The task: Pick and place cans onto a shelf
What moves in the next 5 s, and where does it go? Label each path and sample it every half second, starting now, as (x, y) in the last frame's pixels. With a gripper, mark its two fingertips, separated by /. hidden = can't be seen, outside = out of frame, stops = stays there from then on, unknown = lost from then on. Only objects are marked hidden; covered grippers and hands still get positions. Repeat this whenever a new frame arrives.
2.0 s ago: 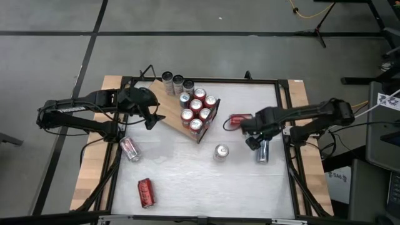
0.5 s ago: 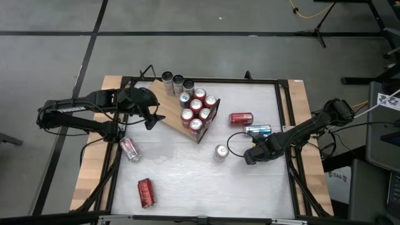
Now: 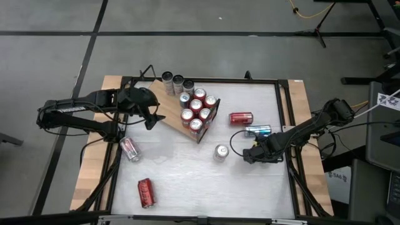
blue and silver can: hidden hidden hidden hidden (275, 181) (271, 184) (267, 188) (265, 190) stops
robot's right gripper: (250, 161)/(265, 161) (252, 155)/(266, 158) (254, 157)/(265, 158) (258, 167)/(268, 165) (274, 191)/(283, 186) (268, 198)/(277, 192) (263, 199)/(272, 194) stops

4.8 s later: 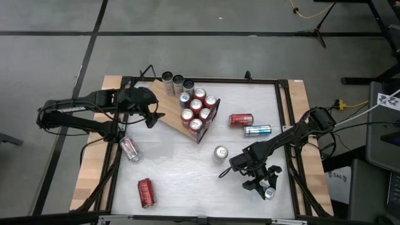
blue and silver can: (266, 191) (267, 193) (268, 194) (268, 194) (262, 191) (246, 181) (231, 169) (226, 163) stops
robot's left gripper: (159, 102)/(165, 114) (158, 103)/(164, 114) (158, 103)/(164, 114) (174, 111)/(177, 125) (192, 139)/(191, 155) (195, 146)/(192, 162) (198, 149)/(195, 166) (210, 149)/(209, 167) (217, 153)/(216, 171) (218, 153)/(217, 171) (212, 149)/(214, 167)
robot's right gripper: (265, 199)/(273, 193) (267, 200)/(276, 195) (269, 201)/(278, 196) (269, 201)/(278, 196) (267, 200)/(275, 195) (245, 188)/(254, 186) (232, 174)/(241, 174) (228, 166)/(236, 167) stops

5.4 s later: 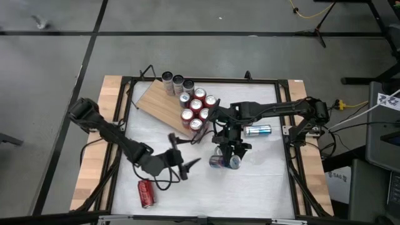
blue and silver can: (225, 162) (225, 162) (225, 162) (223, 159) (223, 159) (221, 159) (216, 158) (213, 157) (213, 156) (212, 159) (211, 161)
robot's left gripper: (196, 141)/(201, 158) (189, 149)/(193, 166) (211, 151)/(213, 168) (224, 154)/(225, 171) (225, 153)/(227, 167) (223, 155)/(225, 165) (214, 154)/(216, 164) (212, 152)/(214, 162) stops
robot's right gripper: (227, 166)/(235, 167) (227, 166)/(235, 167) (227, 166)/(236, 167) (225, 162)/(233, 164) (224, 162)/(232, 164) (222, 162)/(230, 163) (218, 160)/(224, 161) (214, 159)/(220, 158) (214, 158)/(219, 158) (213, 161)/(220, 160) (215, 156)/(221, 153)

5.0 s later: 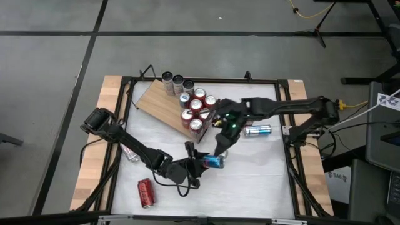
blue and silver can: (211, 161) (204, 148) (200, 130) (194, 125) (161, 104) (151, 107) (161, 108) (164, 103) (168, 105) (173, 108) (177, 109)
robot's left gripper: (210, 154)/(212, 163) (202, 140)/(206, 150) (197, 125)/(203, 134) (193, 121)/(200, 130) (159, 101)/(167, 109) (152, 108)/(159, 111) (161, 108)/(168, 111) (163, 105)/(170, 107) (172, 103)/(179, 108) (177, 106)/(183, 113) (179, 107)/(184, 115)
robot's right gripper: (215, 156)/(221, 153) (222, 135)/(224, 124) (210, 127)/(214, 113) (208, 126)/(212, 112) (211, 126)/(215, 111) (211, 126)/(214, 111) (205, 123)/(207, 107) (203, 116)/(204, 101) (195, 111)/(196, 96) (183, 107)/(186, 92) (178, 114)/(179, 99)

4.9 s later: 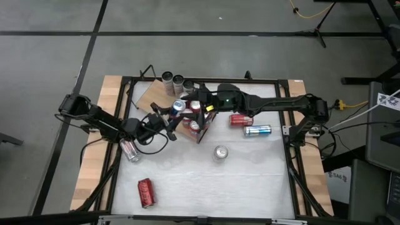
blue and silver can: (177, 109) (178, 109) (180, 110) (181, 113) (183, 117) (184, 119) (184, 119) (182, 117) (172, 105) (168, 99) (169, 97)
robot's left gripper: (178, 106)/(183, 114) (180, 106)/(185, 115) (179, 106)/(185, 115) (180, 111)/(186, 120) (180, 115)/(186, 124) (183, 119)/(187, 129) (184, 119)/(187, 128) (183, 117)/(187, 125) (169, 103)/(176, 110) (165, 99)/(171, 104) (168, 98)/(174, 103)
robot's right gripper: (180, 113)/(181, 99) (176, 115)/(176, 102) (176, 114)/(176, 105) (178, 118)/(178, 108) (180, 121)/(180, 112) (181, 126)/(180, 116) (181, 126)/(179, 115) (183, 124)/(181, 111) (189, 110)/(189, 97) stops

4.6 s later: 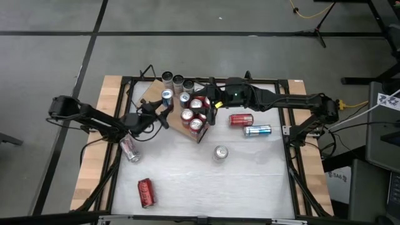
blue and silver can: (168, 99) (169, 96) (172, 95) (174, 96) stops
robot's left gripper: (166, 99)/(172, 105) (168, 97)/(174, 102) (171, 97)/(176, 101) (174, 98)/(179, 103) (173, 98)/(180, 104) (173, 99)/(180, 105) (173, 97)/(180, 103) stops

